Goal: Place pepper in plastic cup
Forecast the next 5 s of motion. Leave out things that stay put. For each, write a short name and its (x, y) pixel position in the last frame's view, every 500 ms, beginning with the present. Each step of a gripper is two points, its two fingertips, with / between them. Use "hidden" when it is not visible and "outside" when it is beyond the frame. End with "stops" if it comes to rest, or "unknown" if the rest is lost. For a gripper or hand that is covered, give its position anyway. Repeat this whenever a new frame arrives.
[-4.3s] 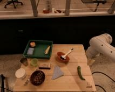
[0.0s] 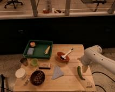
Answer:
green chili pepper: (80, 73) (80, 73) (80, 73) (80, 73) (80, 73) (79, 73) (78, 74) (76, 74) (74, 72) (73, 71) (71, 70)
robot's right gripper: (83, 72)/(78, 60) (84, 72)/(78, 61) (84, 72)/(78, 61) (84, 73)/(77, 62) (84, 75)/(77, 64) (85, 77)/(77, 67) (81, 74)/(78, 70) (80, 71)/(79, 71) (80, 70)/(80, 69) (80, 67)/(79, 66) (78, 64)/(77, 64)

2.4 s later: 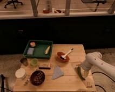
green chili pepper: (80, 73) (78, 74) (76, 74) (75, 73) (73, 71) (72, 70) (70, 68) (68, 67) (65, 67) (62, 67) (58, 66)
robot's right gripper: (85, 77)/(77, 67) (82, 75)/(77, 70) (80, 72)/(79, 71) (80, 70)/(80, 69) (80, 67)/(80, 67) (78, 65)/(78, 64) (75, 65)/(75, 64) (72, 65)/(71, 64) (68, 64)/(67, 64) (64, 64)/(64, 63) (61, 63)/(61, 63)

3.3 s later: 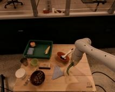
green chili pepper: (69, 68) (66, 67) (63, 67) (60, 66) (56, 66) (53, 65) (50, 65) (47, 65) (43, 64) (40, 64) (37, 63)
robot's right gripper: (73, 65)/(72, 64) (70, 65)/(69, 64) (66, 64)/(66, 64) (63, 63)/(62, 63) (59, 63)/(58, 62) (55, 62)/(54, 61) (51, 61)/(51, 60) (47, 61)/(47, 60) (44, 61)/(43, 60) (42, 60)/(41, 59) (40, 59)/(39, 58)

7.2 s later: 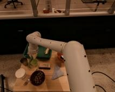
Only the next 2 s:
green chili pepper: (30, 62) (30, 62) (29, 63) (28, 64) (28, 64)
robot's right gripper: (32, 59)/(31, 58) (32, 59)/(31, 59) (31, 60)/(30, 59) (31, 61)/(30, 61) (32, 62)/(31, 61)

